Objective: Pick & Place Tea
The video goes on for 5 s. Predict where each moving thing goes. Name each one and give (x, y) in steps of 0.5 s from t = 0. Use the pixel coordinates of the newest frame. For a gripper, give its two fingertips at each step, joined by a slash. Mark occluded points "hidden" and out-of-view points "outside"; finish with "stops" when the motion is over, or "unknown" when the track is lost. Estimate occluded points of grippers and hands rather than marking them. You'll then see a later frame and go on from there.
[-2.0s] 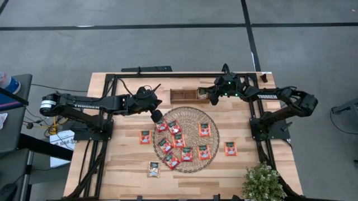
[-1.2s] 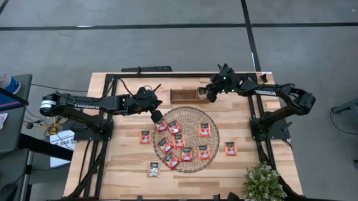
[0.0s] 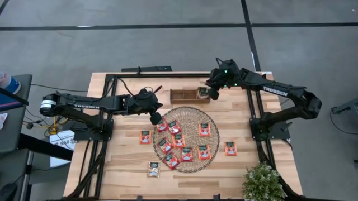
robot's left gripper: (163, 104)/(163, 104) (163, 105)/(163, 105) (163, 105)/(163, 105) (163, 105)/(163, 105) (162, 106)/(162, 106) (160, 115)/(160, 115) (155, 130)/(155, 130) (155, 144)/(155, 144) (151, 162)/(151, 162) (153, 160)/(154, 162) (153, 166)/(154, 172)
robot's right gripper: (204, 84)/(205, 82) (198, 90)/(199, 89) (197, 90)/(198, 88) (196, 91)/(197, 89) (199, 82)/(200, 80) (216, 100)/(216, 98) (220, 108)/(219, 106) (229, 106)/(229, 104) stops

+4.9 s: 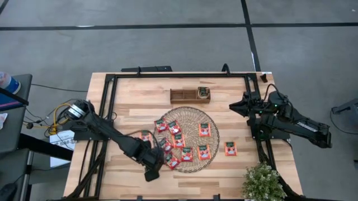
robot's left gripper: (154, 163)/(155, 169) (154, 164)/(154, 170) (153, 162)/(154, 168) (152, 162)/(153, 167) (152, 164)/(153, 165) (152, 160)/(152, 160) (176, 118)/(176, 118) (189, 97)/(189, 97) stops
robot's right gripper: (229, 108)/(229, 106) (229, 108)/(229, 106) (229, 108)/(229, 106) (229, 108)/(229, 106) (229, 108)/(229, 106) (229, 109)/(229, 107) (227, 112)/(227, 111) (218, 109)/(217, 107) (202, 101)/(201, 96) (192, 99)/(192, 94) (192, 98)/(192, 94)

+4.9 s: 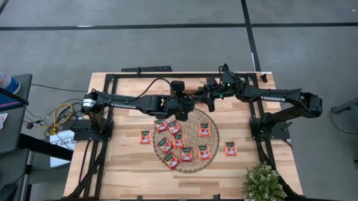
beige tea bag: (194, 97) (194, 97) (193, 95) (195, 91) (199, 90) (203, 91) stops
robot's left gripper: (188, 94)/(189, 94) (190, 94)/(190, 94) (189, 93)/(189, 93) (179, 87)/(181, 90) (160, 107)/(162, 111) (156, 114)/(158, 118) (154, 112)/(156, 116) (154, 113)/(156, 117) stops
robot's right gripper: (192, 98)/(192, 95) (192, 96)/(192, 95) (192, 94)/(192, 94) (195, 92)/(195, 92) (201, 85)/(201, 85) (206, 89)/(206, 89) (207, 90)/(207, 90) (204, 90)/(204, 90) stops

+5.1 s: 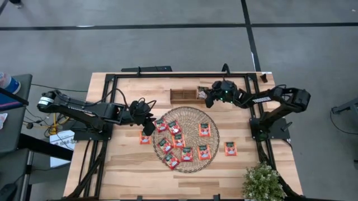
robot's right gripper: (203, 91)/(203, 91) (202, 89)/(202, 89) (203, 90)/(203, 90) (203, 91)/(203, 91) (203, 91)/(204, 89) (203, 90)/(205, 88) (205, 93)/(206, 91) (200, 97)/(201, 96) (203, 98)/(203, 98) (202, 100)/(202, 100) (202, 95)/(202, 95)

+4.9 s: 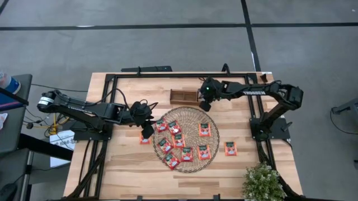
robot's right gripper: (203, 97)/(203, 97) (200, 96)/(200, 96) (209, 101)/(209, 101) (228, 117)/(228, 117) (234, 137)/(234, 137) (236, 145)/(235, 141) (231, 147)/(230, 141) (231, 146)/(231, 140) (232, 145)/(232, 140) (234, 139)/(234, 139) (222, 120)/(222, 120)

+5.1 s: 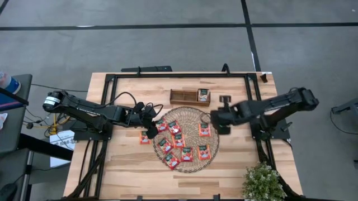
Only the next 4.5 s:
robot's left gripper: (156, 117)/(159, 122) (154, 116)/(157, 121) (150, 107)/(154, 111) (148, 100)/(152, 104) (145, 101)/(148, 105) stops
robot's right gripper: (217, 113)/(217, 113) (197, 88)/(197, 88) (191, 88)/(191, 88) (192, 84)/(192, 84) (193, 87)/(193, 87) (193, 87)/(193, 87) (192, 88)/(192, 88) (192, 88)/(192, 88) (191, 90)/(191, 90) (191, 92)/(191, 90)

